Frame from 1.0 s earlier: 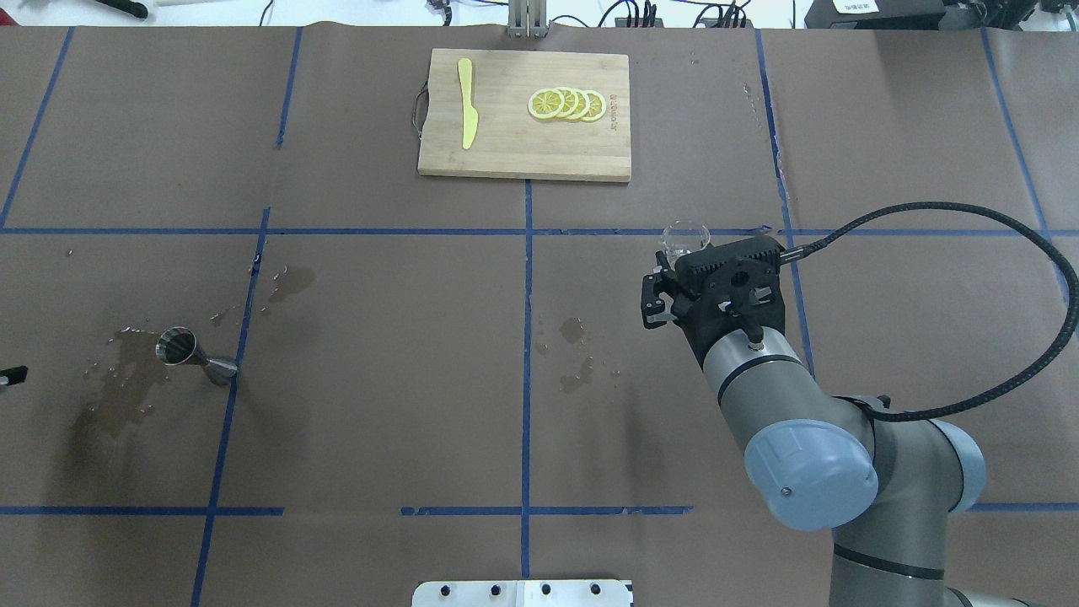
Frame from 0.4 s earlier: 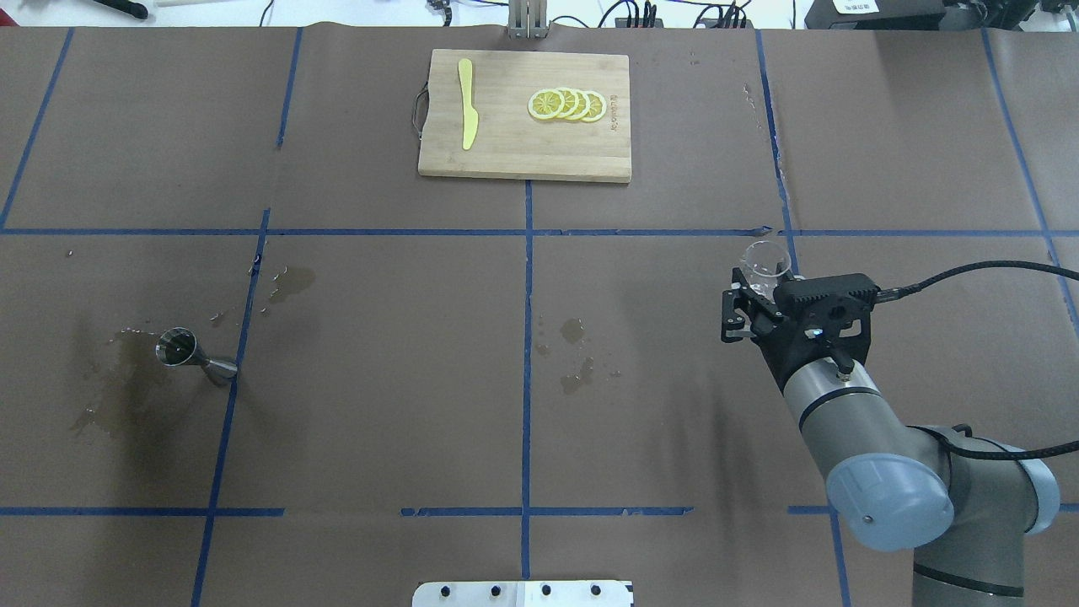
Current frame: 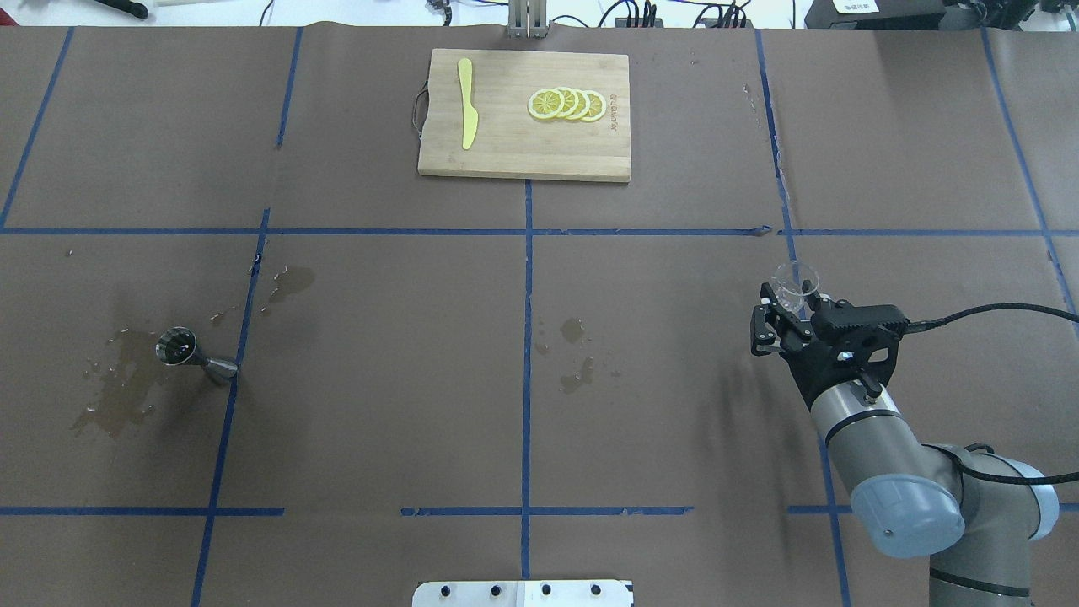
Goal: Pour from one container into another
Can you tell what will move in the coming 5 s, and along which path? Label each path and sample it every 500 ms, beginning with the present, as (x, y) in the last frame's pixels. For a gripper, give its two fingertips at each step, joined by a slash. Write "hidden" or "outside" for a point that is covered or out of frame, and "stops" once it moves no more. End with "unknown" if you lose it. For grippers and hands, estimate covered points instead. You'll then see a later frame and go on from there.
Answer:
small clear glass cup: (792, 287) (825, 305) (831, 320) (830, 329) (838, 334) (841, 340) stops
robot's right gripper: (768, 289)/(804, 287) (804, 299)/(836, 298) (807, 316)/(839, 314) (802, 325)/(834, 323) (811, 330)/(844, 327) (810, 334)/(844, 331) (804, 338)/(851, 334) (817, 355)/(876, 348) (861, 389)/(919, 378) (946, 369)/(1003, 359) (1063, 284)/outside

